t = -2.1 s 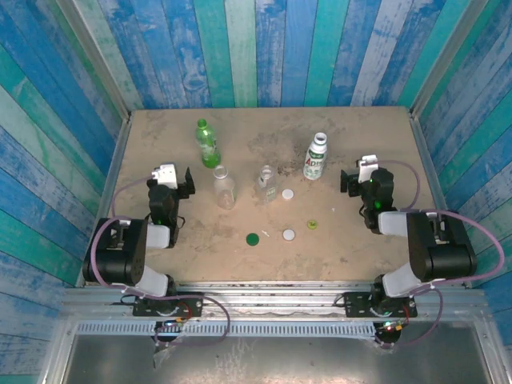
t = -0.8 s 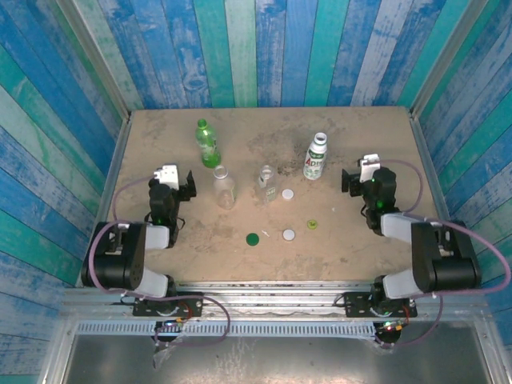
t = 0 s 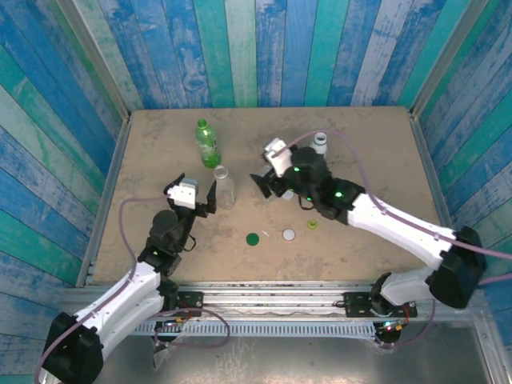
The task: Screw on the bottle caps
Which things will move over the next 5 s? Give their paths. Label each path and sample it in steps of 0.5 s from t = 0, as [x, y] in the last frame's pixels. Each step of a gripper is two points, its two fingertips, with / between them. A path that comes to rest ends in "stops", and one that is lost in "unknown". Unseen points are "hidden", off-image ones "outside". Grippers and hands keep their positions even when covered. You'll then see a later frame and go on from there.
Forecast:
clear plastic bottle with pale label: [225, 189] [225, 189] [225, 189] [227, 190] [243, 200] [264, 207] [265, 207] [265, 207] [264, 207] [264, 208] [266, 211]
robot's left gripper: [186, 175]/[215, 182] [192, 187]/[219, 196] [195, 189]/[222, 198] [196, 189]/[223, 199] [205, 190]/[230, 203] [231, 195]/[253, 212] [248, 194]/[270, 213] [257, 192]/[274, 207] [260, 191]/[276, 204] [261, 193]/[275, 204] [265, 200]/[277, 213]
robot's right gripper: [252, 175]/[276, 152] [214, 175]/[228, 160] [211, 175]/[223, 163] [214, 175]/[222, 167] [234, 181]/[242, 173] [261, 187]/[271, 180] [260, 188]/[270, 182] [259, 188]/[268, 182] [258, 188]/[267, 182] [256, 190]/[271, 181] [275, 187]/[295, 179]

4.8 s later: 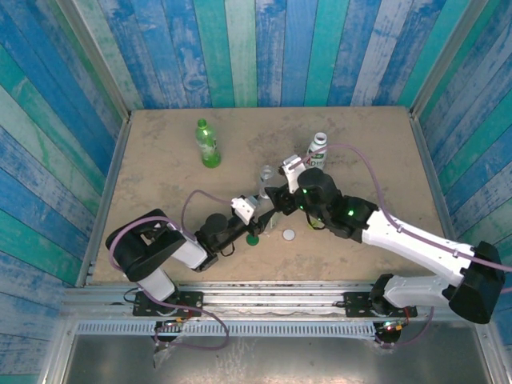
robot's left gripper: [263, 197]/[275, 209] [262, 199]/[273, 212] [264, 205]/[274, 219] [268, 205]/[277, 219] stops
robot's right gripper: [266, 189]/[285, 178] [268, 185]/[286, 177] [281, 182]/[300, 176] [282, 194]/[300, 188] [282, 189]/[300, 178] [265, 205]/[275, 195] [267, 203]/[274, 195] [265, 203]/[273, 195] [261, 204]/[273, 192] [274, 189]/[291, 178] [281, 199]/[296, 192]

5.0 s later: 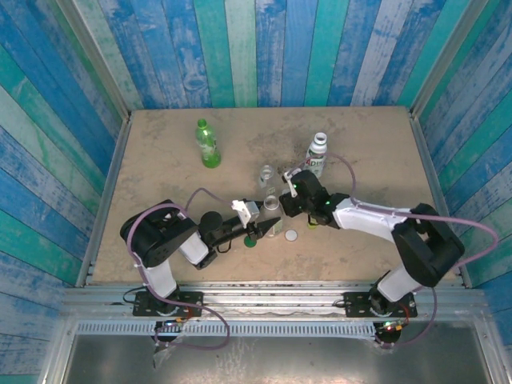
white bottle cap: [287, 194] [287, 194] [287, 194] [293, 187] [289, 187] [278, 191] [273, 198] [271, 201] stops
robot's right gripper: [281, 199]/[296, 192] [282, 196]/[295, 191] [284, 197]/[293, 193] [289, 190]/[299, 186] [289, 190]/[299, 185] [275, 197]/[284, 189] [270, 207]/[279, 199] [267, 208]/[276, 199] [268, 209]/[277, 199] [269, 205]/[282, 193] [270, 202]/[277, 197]

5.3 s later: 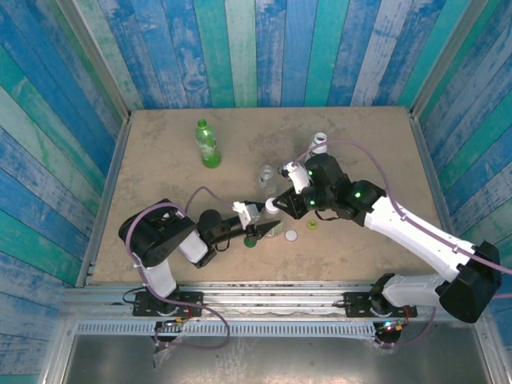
clear plastic bottle with pale label: [272, 218] [273, 217] [270, 213] [267, 210] [265, 209] [264, 205] [266, 201] [267, 205] stops
white bottle cap: [272, 205] [274, 202] [275, 203] [276, 204] [275, 202] [275, 198] [277, 194] [278, 199] stops
robot's left gripper: [272, 206]/[279, 221] [273, 203]/[280, 218] [273, 201]/[280, 217] [269, 202]/[275, 218] [269, 203]/[274, 219] [266, 196]/[273, 211] [269, 192]/[276, 208] [271, 198]/[277, 215] stops
robot's right gripper: [274, 204]/[278, 201] [276, 219]/[281, 215] [283, 220]/[292, 198] [280, 216]/[280, 194] [274, 211]/[273, 199] [269, 201]/[275, 192] [275, 205]/[288, 186] [278, 207]/[279, 186] [278, 206]/[278, 196] [274, 205]/[279, 196] [280, 213]/[291, 196]

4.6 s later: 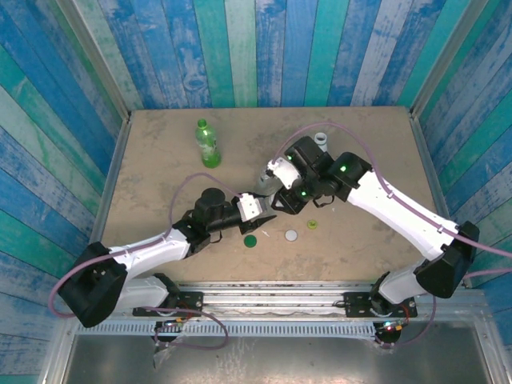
clear plastic bottle with pale label: [266, 206] [266, 207] [266, 207] [265, 206] [265, 203] [265, 201] [266, 201] [265, 199] [263, 195] [264, 196] [270, 199]
white bottle cap: [277, 201] [277, 202] [277, 202] [276, 201] [275, 197] [276, 195] [276, 194] [275, 191] [272, 185] stops
robot's left gripper: [269, 198]/[275, 215] [269, 200]/[275, 217] [270, 201]/[275, 218] [270, 201]/[275, 218] [268, 196]/[274, 212] [269, 194]/[275, 211] [271, 194]/[277, 211] [270, 193]/[276, 210] [266, 186]/[274, 202] [266, 182]/[275, 198] [271, 186]/[278, 203]
robot's right gripper: [274, 206]/[281, 198] [284, 215]/[292, 194] [279, 212]/[281, 194] [278, 209]/[279, 197] [272, 202]/[280, 196] [277, 206]/[290, 191] [274, 200]/[281, 182] [271, 198]/[276, 186] [266, 189]/[272, 180] [270, 195]/[283, 176] [268, 191]/[275, 179]

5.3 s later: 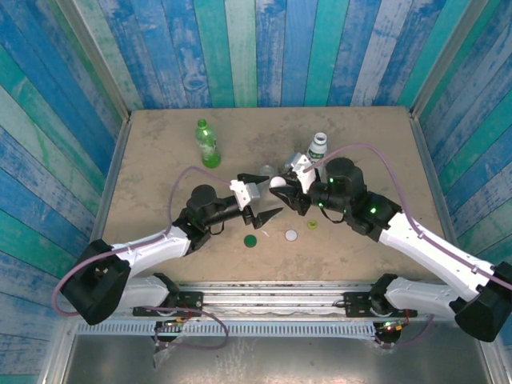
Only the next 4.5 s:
clear plastic bottle with pale label: [273, 198] [288, 164] [273, 127] [264, 130] [266, 134] stops
white bottle cap: [278, 184] [296, 147] [273, 108] [261, 112] [264, 117] stops
robot's left gripper: [269, 179]/[281, 208] [246, 185]/[263, 206] [239, 184]/[257, 204] [236, 187]/[255, 206] [235, 187]/[254, 206] [240, 185]/[258, 205] [243, 179]/[261, 198] [249, 179]/[267, 197] [259, 172]/[274, 188] [264, 181]/[271, 190]
robot's right gripper: [272, 189]/[279, 179] [289, 151]/[299, 143] [265, 108]/[275, 101] [255, 114]/[264, 108] [254, 121]/[267, 114] [261, 116]/[284, 102] [293, 151]/[319, 137] [310, 186]/[335, 171] [309, 186]/[333, 173] [307, 186]/[331, 173]

